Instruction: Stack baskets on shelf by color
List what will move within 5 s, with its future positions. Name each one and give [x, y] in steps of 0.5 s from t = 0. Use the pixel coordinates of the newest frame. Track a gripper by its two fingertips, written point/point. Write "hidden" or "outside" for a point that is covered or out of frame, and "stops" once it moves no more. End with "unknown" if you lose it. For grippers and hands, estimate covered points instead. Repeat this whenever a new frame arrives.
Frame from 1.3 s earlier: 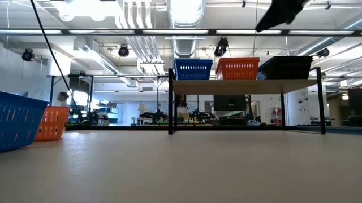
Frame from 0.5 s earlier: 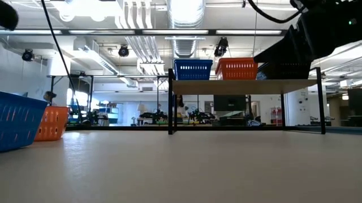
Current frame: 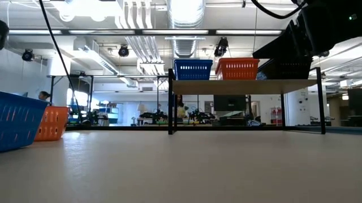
blue plastic basket: [16, 121] [52, 96] [89, 72] [150, 27] [192, 24] [190, 51] [190, 54] [190, 57] [191, 59] [191, 57] [189, 56]
robot's left gripper: outside outside outside [118, 7]/[118, 7] [196, 15]/[196, 15] [190, 47]/[190, 47] [188, 50]/[188, 50] [188, 47]/[189, 46] [191, 50]/[191, 49] [195, 39]/[195, 39] [190, 41]/[190, 41]
robot's right gripper: [254, 55]/[255, 55] [255, 57]/[255, 57] [256, 46]/[256, 46] [288, 61]/[286, 62] [281, 72]/[280, 72] [280, 77]/[279, 76] stops

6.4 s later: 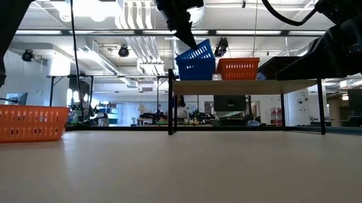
blue plastic basket: [195, 58] [195, 55] [195, 56] [193, 60] [194, 64] stops
orange plastic basket: [31, 123] [31, 123] [31, 123] [31, 123] [31, 123] [31, 123] [31, 123] [43, 123] [103, 121] [163, 120] [187, 119]
robot's left gripper: [196, 47]/[196, 48] [194, 37]/[194, 37] [194, 43]/[194, 43] [193, 49]/[193, 49] [191, 43]/[190, 47] [119, 49]/[112, 48] [1, 77]/outside outside outside outside [142, 86]/[142, 86]
robot's right gripper: [280, 77]/[279, 77] [280, 77]/[279, 77] [280, 77]/[279, 77] [280, 77]/[279, 76] [280, 77]/[279, 76] [280, 77]/[279, 77] [277, 66]/[276, 65] [273, 43]/[272, 43] [275, 33]/[274, 34] outside outside

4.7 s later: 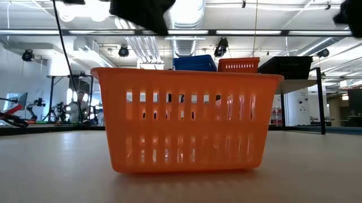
orange plastic basket: [187, 119] [187, 119] [187, 119] [186, 118] [204, 85] [232, 7] [238, 50] [243, 64] [243, 67] stops
robot's left gripper: [163, 32]/[163, 32] [109, 108]/[109, 108] [102, 98]/[102, 98] [134, 75]/[134, 75] [137, 78]/[137, 78] [142, 81]/[142, 81] [144, 83]/[144, 83] stops
robot's right gripper: [351, 7]/[343, 13] outside [204, 72]/[188, 79] [227, 108]/[215, 106] [243, 53]/[243, 53] outside [241, 45]/[241, 45] [250, 50]/[249, 50] [237, 45]/[238, 45] [233, 63]/[234, 64] [232, 45]/[234, 45]

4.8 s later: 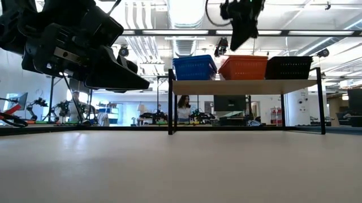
blue plastic basket: [194, 67] [194, 67] [194, 67] [194, 67] [194, 67] [196, 67] [201, 66] [204, 66] [205, 66] [203, 66] [200, 66]
blue plastic basket: [195, 70] [195, 70] [195, 70] [195, 70] [195, 70] [197, 70] [201, 69] [204, 69] [205, 69] [203, 69] [200, 69]
black plastic basket: [286, 68] [286, 68] [286, 68] [286, 68] [286, 68] [286, 68] [286, 68] [286, 68] [286, 68] [283, 68] [278, 68]
robot's left gripper: [143, 84]/[143, 84] [143, 85]/[143, 85] [143, 85]/[143, 85] [143, 88]/[143, 88] [155, 41]/[155, 41] [136, 65]/[136, 65] [141, 91]/[141, 91] [141, 92]/[141, 92] [140, 93]/[140, 93] [140, 93]/[140, 93] [141, 89]/[141, 89]
robot's right gripper: [232, 49]/[233, 50] [232, 50]/[234, 49] [228, 64]/[228, 62] [228, 45]/[228, 45] [193, 43]/[193, 43] [209, 61]/[209, 61] [206, 46]/[206, 46] [220, 57]/[221, 57] [256, 40]/[256, 40] [271, 67]/[271, 67] [265, 58]/[265, 58]

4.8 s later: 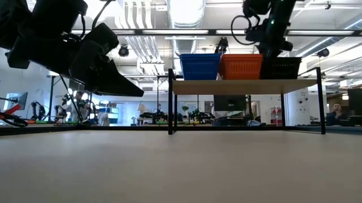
robot's left gripper: [140, 93]/[140, 93] [141, 70]/[141, 70] [141, 74]/[141, 74] [141, 74]/[141, 74] [135, 54]/[135, 54] [109, 58]/[109, 58] [90, 42]/[90, 42] [91, 63]/[91, 63] [92, 70]/[92, 70] [93, 74]/[93, 74] [93, 76]/[93, 76]
robot's right gripper: [261, 68]/[261, 68] [283, 50]/[283, 50] [289, 29]/[289, 29] [311, 45]/[311, 45] [309, 42]/[309, 42] [305, 47]/[305, 47] [305, 49]/[305, 49] [303, 54]/[303, 54] stops

